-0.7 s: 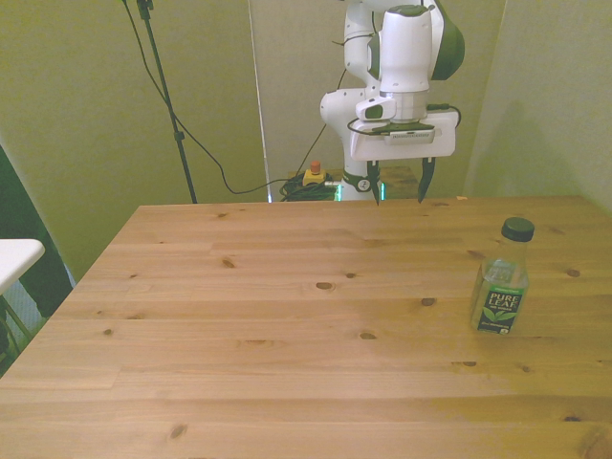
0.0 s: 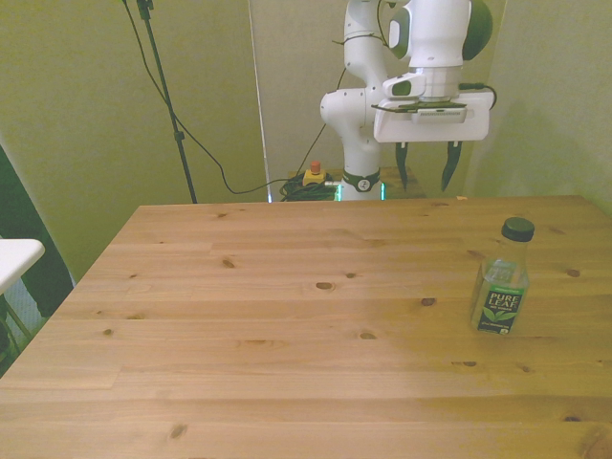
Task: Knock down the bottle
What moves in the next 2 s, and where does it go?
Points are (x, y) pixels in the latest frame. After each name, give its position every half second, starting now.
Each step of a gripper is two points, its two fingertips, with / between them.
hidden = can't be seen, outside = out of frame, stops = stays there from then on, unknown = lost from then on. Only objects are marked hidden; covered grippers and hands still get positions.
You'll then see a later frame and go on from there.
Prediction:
gripper: (402, 186)/(443, 185) (442, 194)/(465, 195) (484, 216)/(489, 216) (509, 230)/(509, 230) (511, 279)/(511, 279)

